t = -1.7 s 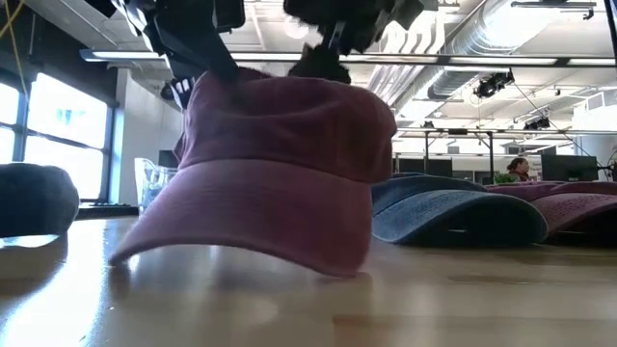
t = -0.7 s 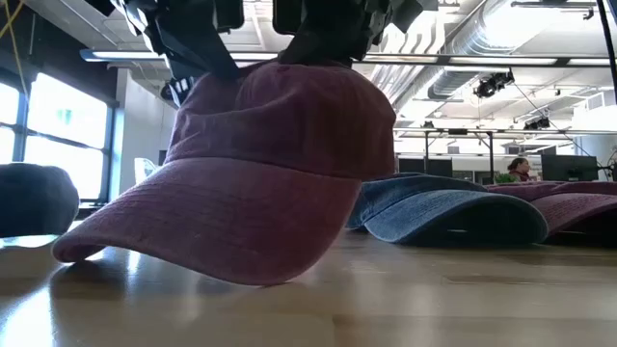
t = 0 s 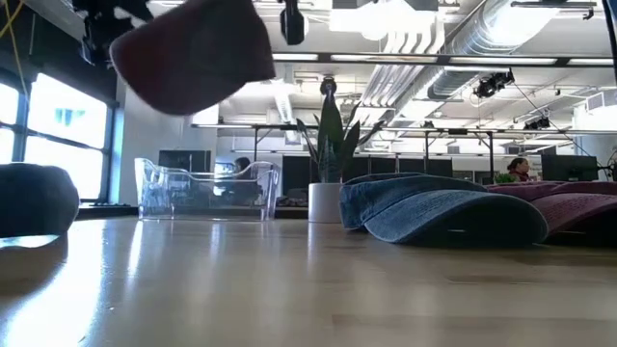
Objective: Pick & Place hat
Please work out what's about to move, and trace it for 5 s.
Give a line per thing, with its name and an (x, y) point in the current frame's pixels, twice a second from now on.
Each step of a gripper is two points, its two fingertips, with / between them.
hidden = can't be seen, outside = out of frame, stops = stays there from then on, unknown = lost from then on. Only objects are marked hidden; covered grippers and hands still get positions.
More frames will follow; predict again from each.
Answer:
maroon baseball cap: (196, 46) (219, 86) (241, 127) (247, 140) (252, 151) (249, 164) stops
robot's left gripper: (154, 44)/(154, 19) (155, 34)/(157, 11) (167, 53)/(173, 35) (175, 56)/(182, 39) (174, 56)/(182, 40) (174, 56)/(182, 39) (174, 56)/(182, 39) (174, 55)/(181, 38) (169, 48)/(172, 26) (150, 26)/outside (163, 56)/(168, 31)
robot's right gripper: outside (267, 27)/(267, 29) (245, 68)/(246, 69) (244, 100)/(244, 101) (247, 93)/(248, 94) (241, 113)/(242, 114) (246, 121)/(250, 124) (247, 47)/(257, 62) (366, 33)/(366, 53) (439, 130)/(453, 142) (404, 188)/(414, 199)

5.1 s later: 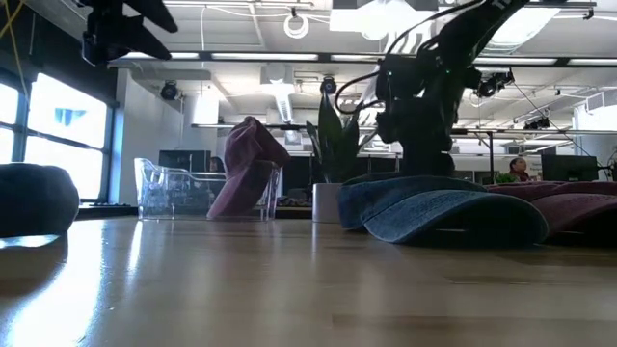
dark blue baseball cap: (442, 211) (368, 140) (354, 123) (379, 143) (428, 169) (467, 185) (467, 178) (467, 172) (410, 168) (314, 147) (249, 142)
robot's left gripper: (174, 55)/(180, 30) (200, 16)/outside outside outside (210, 39)/(214, 1) (316, 145)/(335, 115) (340, 198)/(361, 169) (384, 184)/(391, 174) (355, 141)/(355, 140) (294, 102)/(295, 101) (263, 121)/(263, 121)
robot's right gripper: (402, 188)/(409, 198) (353, 74)/(353, 75) (361, 113)/(361, 113) (443, 132)/(444, 149) outside/(447, 19) outside/(428, 46) outside/(451, 29) outside/(454, 27) outside outside (403, 0)/(404, 3)

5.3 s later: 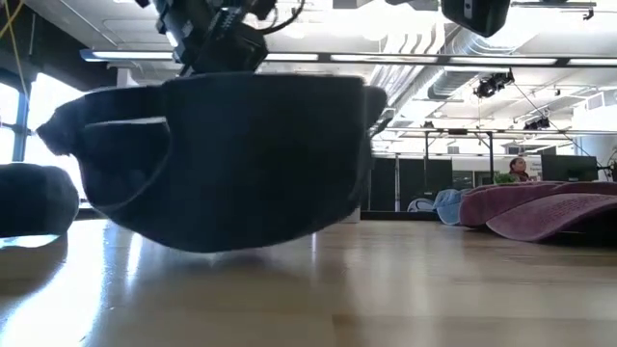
dark blue baseball cap: (221, 159) (226, 166) (294, 96) (302, 115) (310, 134) (310, 116) (331, 87) (362, 103) (357, 92) (342, 72) (348, 89)
robot's left gripper: (249, 121)/(249, 121) (250, 123)/(250, 123) (286, 88)/(286, 88) (313, 67)/(313, 67) (321, 68)/(321, 68) (316, 77)/(316, 77) (318, 80)/(318, 80) (333, 56)/(333, 56) (329, 49)/(329, 49) (325, 57)/(325, 57) (329, 48)/(329, 48)
robot's right gripper: outside (364, 36)/(364, 36) (339, 28)/(339, 28) (389, 88)/(389, 88) (435, 101)/(435, 101) (412, 37)/(412, 37) outside (346, 106)/(346, 106) (359, 136)/(359, 136) (328, 74)/(328, 74) (324, 110)/(324, 110)

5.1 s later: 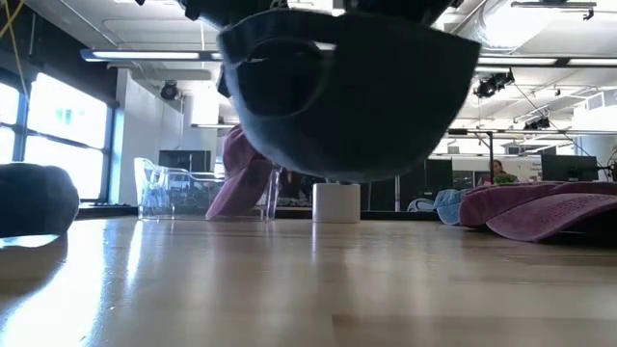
dark blue baseball cap: (349, 93) (337, 75) (335, 80) (336, 88) (337, 91) (340, 89) (344, 84) (344, 81) (345, 78) (343, 80) (364, 106)
robot's left gripper: (325, 56)/(325, 56) (324, 59)/(324, 59) (322, 62)/(322, 62) (323, 77)/(323, 77) (323, 78)/(323, 78) (324, 77)/(324, 77) (324, 77)/(324, 77) (328, 71)/(328, 71) (327, 72)/(327, 71) (326, 72)/(326, 72) (329, 105)/(331, 103)
robot's right gripper: (324, 95)/(324, 95) outside (387, 3)/(387, 3) (415, 23)/(415, 23) (425, 14)/(425, 14) (436, 6)/(436, 6) (452, 67)/(452, 67) (427, 51)/(427, 51) (407, 38)/(404, 60) (413, 32)/(406, 62) (476, 14)/(459, 56)

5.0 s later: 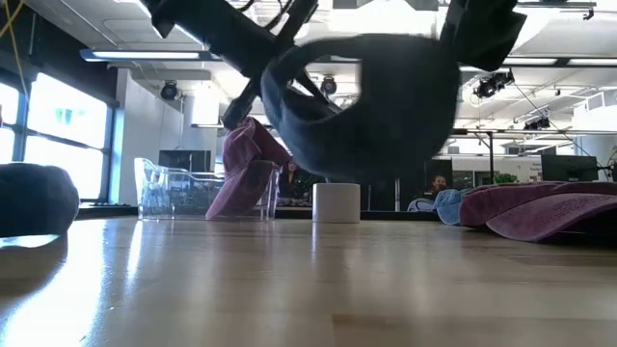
dark blue baseball cap: (364, 106) (301, 165) (291, 176) (315, 183) (344, 193) (372, 203) (355, 211) (339, 211) (339, 204) (324, 204) (327, 204)
robot's left gripper: (329, 105)/(331, 103) (326, 111)/(339, 86) (263, 53)/(270, 24) (214, 59)/(215, 29) (231, 46)/(230, 10) (316, 112)/(327, 81) (296, 185)/(312, 164) (244, 177)/(261, 165) (307, 188)/(324, 175) (309, 156)/(328, 146) (297, 109)/(309, 95)
robot's right gripper: (476, 14)/(459, 56) (467, 8)/(452, 60) (320, 28)/(330, 67) (290, 126)/(294, 144) (362, 142)/(362, 143) (403, 199)/(407, 202) (396, 113)/(404, 134) (418, 188)/(420, 190) (399, 148)/(399, 149) (433, 157)/(433, 157) (432, 103)/(432, 104)

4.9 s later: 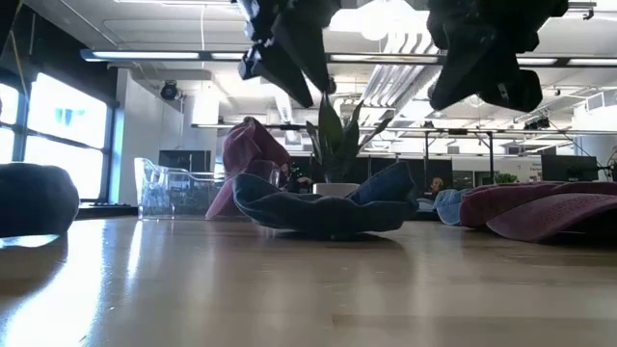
dark blue baseball cap: (327, 204) (327, 204) (327, 204) (327, 204) (338, 207) (346, 207) (330, 190) (318, 186) (310, 188) (302, 194) (295, 200)
robot's left gripper: (311, 108)/(325, 93) (270, 86)/(281, 67) (267, 36)/(276, 12) (245, 65)/(253, 42) (252, 177)/(273, 168) (306, 178)/(310, 175) (293, 120)/(293, 120) (278, 111)/(278, 111) (262, 118)/(262, 118) (256, 121)/(256, 121) (246, 127)/(251, 116)
robot's right gripper: (434, 107)/(434, 108) (408, 87)/(409, 89) (407, 81)/(407, 83) (343, 125)/(346, 132) (383, 206)/(383, 206) (435, 188)/(436, 188) (452, 136)/(452, 138) (385, 134)/(388, 142) (313, 213)/(314, 214) (329, 205)/(329, 205) (359, 167)/(359, 168)

